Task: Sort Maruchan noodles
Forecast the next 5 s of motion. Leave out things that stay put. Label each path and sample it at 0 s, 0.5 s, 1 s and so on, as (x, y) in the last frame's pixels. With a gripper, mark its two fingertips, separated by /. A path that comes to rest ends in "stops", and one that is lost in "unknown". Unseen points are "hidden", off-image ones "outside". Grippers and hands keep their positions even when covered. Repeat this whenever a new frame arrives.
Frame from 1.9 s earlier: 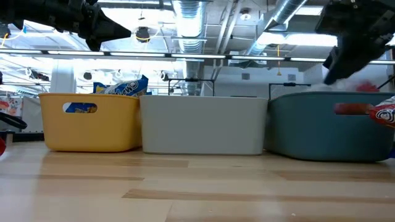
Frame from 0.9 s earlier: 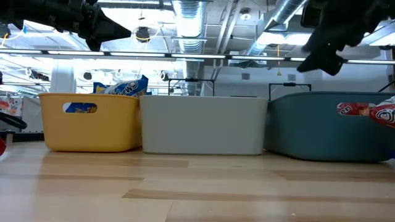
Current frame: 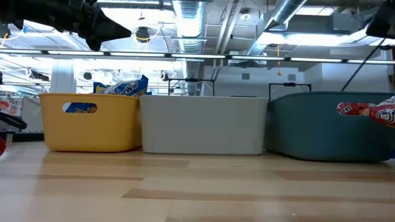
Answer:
red Maruchan noodle packet: (388, 113) (388, 113) (388, 113) (388, 113) (388, 116) (389, 118) (389, 118) (388, 124) (384, 92) (380, 49) (352, 41)
robot's right gripper: outside outside outside outside outside outside outside outside outside outside (347, 7)/(347, 7)

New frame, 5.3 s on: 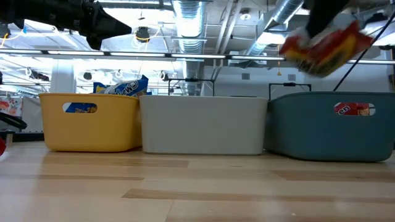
yellow plastic bin: (91, 122) (91, 122) (91, 122) (83, 122) stops
white plastic bin: (203, 125) (203, 125) (203, 125) (193, 125) stops
red Maruchan noodle packet: (326, 49) (352, 78) (373, 94) (353, 99) (321, 82) (301, 91) (295, 98) (293, 103) stops
blue Maruchan noodle packet: (115, 95) (115, 95) (115, 95) (107, 95) stops
robot's left gripper: (131, 30)/(131, 30) (131, 31)/(131, 31) (131, 31)/(131, 31) (131, 31)/(131, 31) (131, 31)/(131, 31) (131, 31)/(131, 31) (131, 31)/(131, 31) (131, 31)/(131, 31) (131, 29)/(131, 29) (121, 64)/(123, 64) (86, 106)/(96, 108)
robot's right gripper: (308, 41)/(308, 41) (340, 65)/(340, 65) (368, 86)/(368, 86) (340, 95)/(340, 95) (299, 77)/(299, 77) (286, 86)/(286, 86) (286, 87)/(284, 87) (290, 67)/(281, 72) (328, 62)/(314, 68) (304, 56)/(299, 57) (300, 58)/(297, 60)

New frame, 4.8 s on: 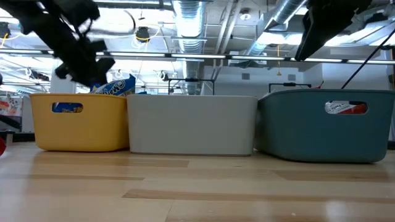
red Maruchan noodle packet: hidden hidden hidden hidden hidden (155, 50) (200, 35) (246, 41) (291, 47) (291, 75) (291, 81)
robot's left gripper: (103, 90)/(110, 91) (83, 121)/(93, 122) (78, 131)/(86, 133) (82, 126)/(82, 126) (108, 82)/(108, 82) (156, 35)/(156, 35) (209, 23)/(209, 23) (270, 35)/(270, 35) (284, 34)/(284, 34) (284, 34)/(282, 36) (192, 25)/(185, 22)
robot's right gripper: (300, 59)/(297, 59) (300, 58)/(297, 60) (300, 58)/(298, 60) (300, 58)/(297, 59) (295, 56)/(294, 57) (282, 51)/(285, 49) (269, 35)/(281, 31) (269, 32)/(283, 28) (269, 31)/(283, 27) (269, 31)/(283, 27) (273, 40)/(285, 36)

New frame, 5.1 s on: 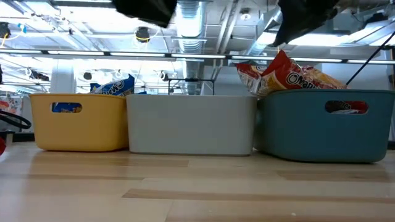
red Maruchan noodle packet: (291, 81) (292, 81) (293, 81) (305, 89) (308, 93) (309, 96) (312, 102) stops
robot's left gripper: (173, 20)/(171, 19) outside outside (133, 2)/(133, 2) (134, 2)/(134, 2) (134, 4)/(134, 4) stops
robot's right gripper: (274, 44)/(285, 41) (246, 24)/(246, 24) (242, 65)/(242, 65) (262, 86)/(262, 86) (263, 67)/(263, 67) (280, 85)/(280, 85) (277, 90)/(277, 90) (266, 42)/(266, 42) (263, 46)/(263, 46) (261, 45)/(261, 45) (261, 51)/(262, 50)

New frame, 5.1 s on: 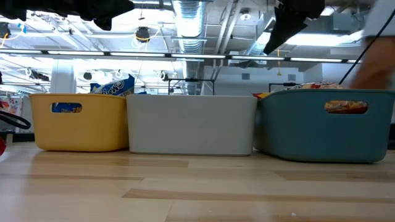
robot's left gripper: (134, 6)/(134, 6) (134, 6)/(134, 6) (134, 8)/(134, 8) (134, 8)/(134, 8) (134, 8)/(134, 8) (134, 7)/(134, 7) (134, 7)/(134, 7) (134, 7)/(134, 7) (135, 10)/(135, 10) (136, 13)/(136, 13) (136, 14)/(136, 14)
robot's right gripper: (265, 52)/(265, 52) (305, 63)/(305, 62) (345, 56)/(343, 55) outside outside outside outside outside outside outside outside

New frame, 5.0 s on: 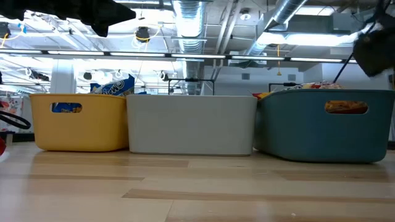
yellow plastic bin: (82, 122) (77, 122) (73, 122) (68, 122) stops
white plastic bin: (192, 125) (187, 125) (181, 125) (176, 125) stops
teal plastic bin: (325, 125) (317, 125) (309, 125) (302, 125) stops
red Maruchan noodle packet: (312, 101) (304, 102) (297, 102) (290, 102) stops
blue Maruchan noodle packet: (106, 95) (101, 95) (95, 96) (90, 96) (90, 97) (90, 97) (90, 97) (87, 102) (85, 106) stops
blue Maruchan noodle packet: hidden hidden hidden (312, 17) (236, 30) (160, 43) (85, 55) (88, 68) (91, 80) (93, 88) (93, 88)
robot's left gripper: (136, 14)/(136, 14) (136, 14)/(136, 14) (136, 12)/(136, 12) (137, 8)/(137, 8) outside outside outside outside outside outside outside
robot's right gripper: outside outside outside outside (161, 4)/(161, 4) (118, 6)/(118, 6) (101, 36)/(102, 37) (116, 57)/(120, 61) (145, 58)/(150, 64) (193, 49)/(194, 55) (246, 55)/(245, 60)

